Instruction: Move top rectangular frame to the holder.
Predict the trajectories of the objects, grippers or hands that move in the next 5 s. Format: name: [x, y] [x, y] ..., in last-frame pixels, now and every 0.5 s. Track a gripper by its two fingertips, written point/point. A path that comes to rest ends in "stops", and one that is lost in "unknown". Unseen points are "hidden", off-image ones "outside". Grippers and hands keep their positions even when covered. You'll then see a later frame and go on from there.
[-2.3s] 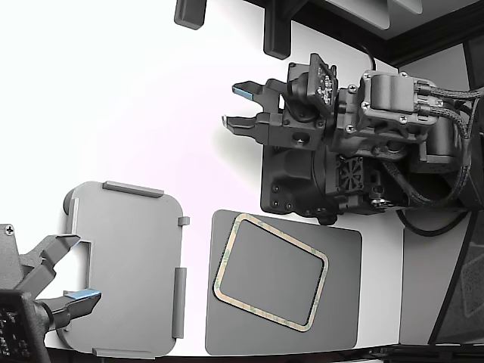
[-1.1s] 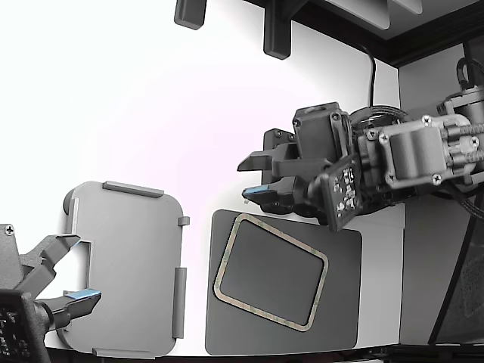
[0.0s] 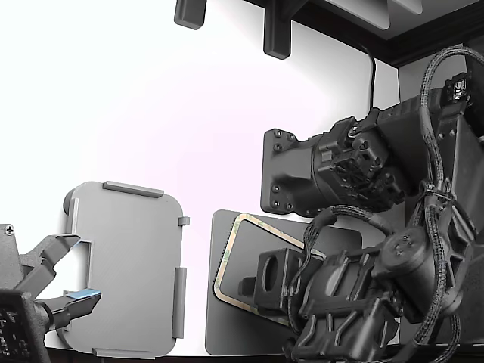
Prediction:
tan rectangular frame: [271, 273] [271, 273] [271, 273] [272, 273] [273, 273] [274, 274] [278, 279] [278, 293] [228, 301] [177, 294] [146, 280]
right gripper: [246, 306]/[239, 287] [240, 291]/[228, 279] [235, 278]/[219, 271] [232, 274]/[216, 268] [229, 272]/[217, 268] [226, 271]/[219, 268] [228, 272]/[223, 268] [233, 264]/[228, 259] [206, 244]/[205, 238] [170, 219]/[171, 213] [139, 199]/[140, 193]

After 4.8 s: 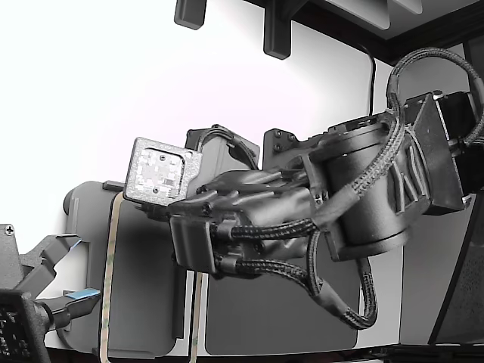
tan rectangular frame: [154, 281] [134, 277] [130, 271] [131, 271] [131, 271] [129, 270] stops
right gripper: [147, 200]/[148, 194] [127, 197]/[128, 191] [125, 194]/[126, 188] [126, 194]/[127, 188] [126, 194]/[126, 188] [124, 194]/[125, 188] [123, 196]/[124, 190] [122, 202]/[125, 188] [124, 199]/[125, 185] [155, 140]/[147, 148] [205, 74]/[191, 107]

